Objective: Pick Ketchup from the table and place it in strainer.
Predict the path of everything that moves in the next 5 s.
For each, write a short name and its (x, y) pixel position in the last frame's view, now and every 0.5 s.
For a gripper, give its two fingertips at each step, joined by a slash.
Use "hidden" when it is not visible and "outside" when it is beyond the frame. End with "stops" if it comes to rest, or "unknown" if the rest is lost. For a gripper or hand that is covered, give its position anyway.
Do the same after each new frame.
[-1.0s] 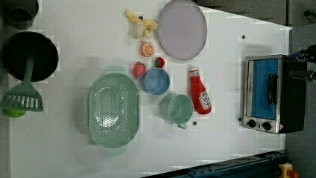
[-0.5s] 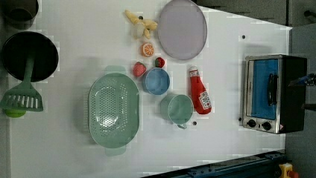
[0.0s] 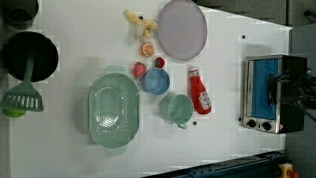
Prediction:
red ketchup bottle: (200, 92) (200, 92) (200, 92) (201, 92) (203, 93) (206, 93) (217, 89) (235, 79) (194, 91) (147, 109) (131, 112)
robot gripper: (268, 80)/(279, 100) (226, 96)/(243, 103) (213, 96)/(223, 100) (203, 96)/(209, 98) (202, 98)/(207, 100) (202, 100)/(206, 102) (209, 98)/(214, 100) (223, 91)/(232, 93) (181, 104)/(188, 108) (137, 120)/(144, 124) (131, 116)/(136, 120)

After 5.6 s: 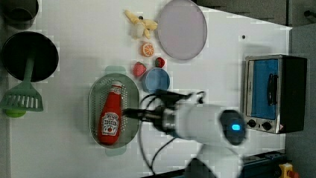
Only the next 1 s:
robot gripper: (122, 112)/(127, 115) (193, 94)/(213, 112) (260, 74)/(272, 98)

